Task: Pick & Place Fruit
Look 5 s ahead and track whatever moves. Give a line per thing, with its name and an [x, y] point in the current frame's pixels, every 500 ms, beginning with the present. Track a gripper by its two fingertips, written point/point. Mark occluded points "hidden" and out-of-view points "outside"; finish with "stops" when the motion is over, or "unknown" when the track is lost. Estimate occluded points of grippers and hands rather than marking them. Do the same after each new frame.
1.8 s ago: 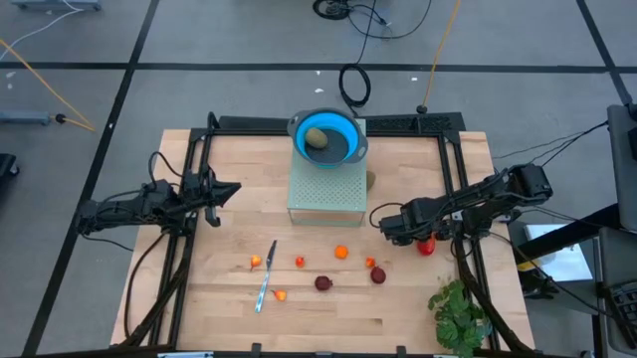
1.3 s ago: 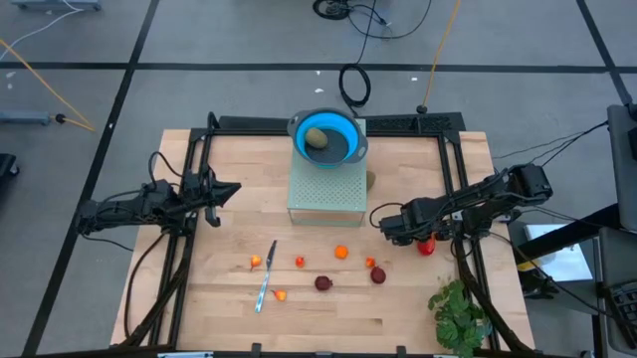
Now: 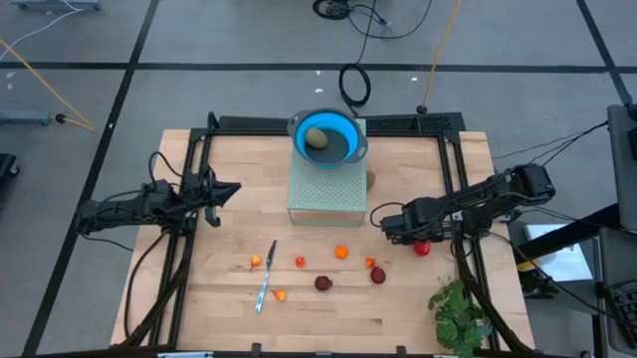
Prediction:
red-yellow mango: [422, 239] [420, 235] [420, 232] [415, 223] [404, 208] [400, 196] [398, 188] stops
robot's right gripper: [417, 240]/[432, 238] [415, 236]/[430, 236] [415, 234]/[429, 235] [409, 228]/[422, 227] [393, 213]/[403, 209] [393, 202]/[400, 198] [387, 193]/[391, 185] stops

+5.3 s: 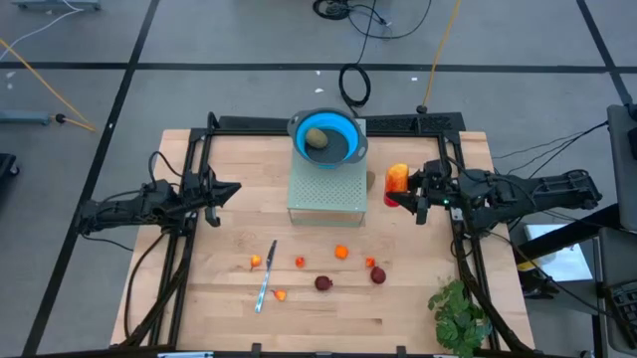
red-yellow mango: [396, 185] [396, 186] [395, 187] [394, 190] [394, 193] [393, 196] [407, 211] [418, 215] [403, 206] [385, 198] [387, 192]
robot's right gripper: [387, 193]/[390, 182] [387, 193]/[390, 182] [387, 198]/[388, 181] [384, 197]/[387, 178] [384, 197]/[386, 178] [385, 207]/[385, 189] [404, 229]/[393, 212] [425, 232]/[407, 217] [388, 210]/[384, 197] [375, 210]/[378, 196] [383, 207]/[387, 193]

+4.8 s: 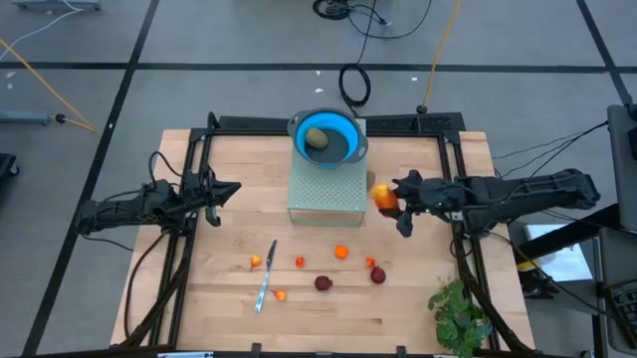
red-yellow mango: [385, 199] [389, 181] [381, 150] [374, 119] [363, 105] [348, 116] [332, 127] stops
robot's right gripper: [380, 209]/[384, 196] [384, 187]/[388, 172] [387, 136]/[398, 122] [380, 110]/[392, 97] [345, 111]/[351, 100] [327, 122]/[333, 112] [325, 134]/[331, 124] stops

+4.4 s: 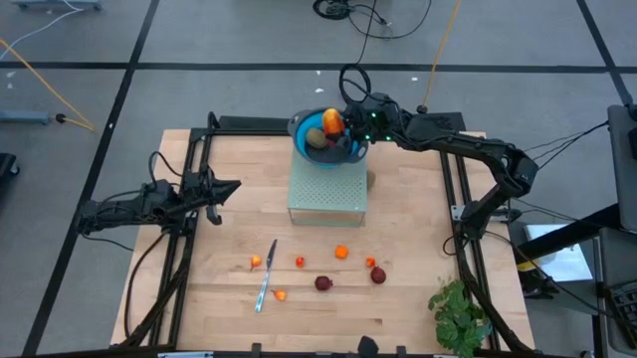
robot's right gripper: [326, 135]/[334, 124] [327, 134]/[334, 124] [326, 136]/[334, 122] [325, 133]/[333, 119] [337, 121]/[344, 108] [365, 121]/[367, 117] [385, 124]/[385, 124] [387, 136]/[387, 136] [392, 155]/[392, 155] [392, 163]/[392, 163] [392, 171]/[392, 170]

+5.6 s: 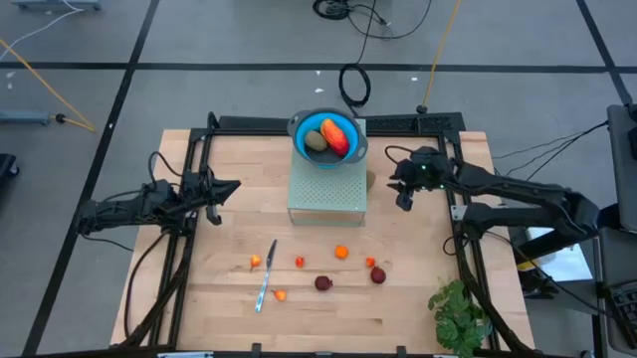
robot's right gripper: [387, 184]/[389, 178] [381, 188]/[385, 174] [380, 192]/[385, 173] [380, 192]/[385, 173] [380, 194]/[384, 171] [380, 194]/[384, 171] [376, 189]/[378, 165] [371, 192]/[372, 168] [366, 194]/[365, 170] stops

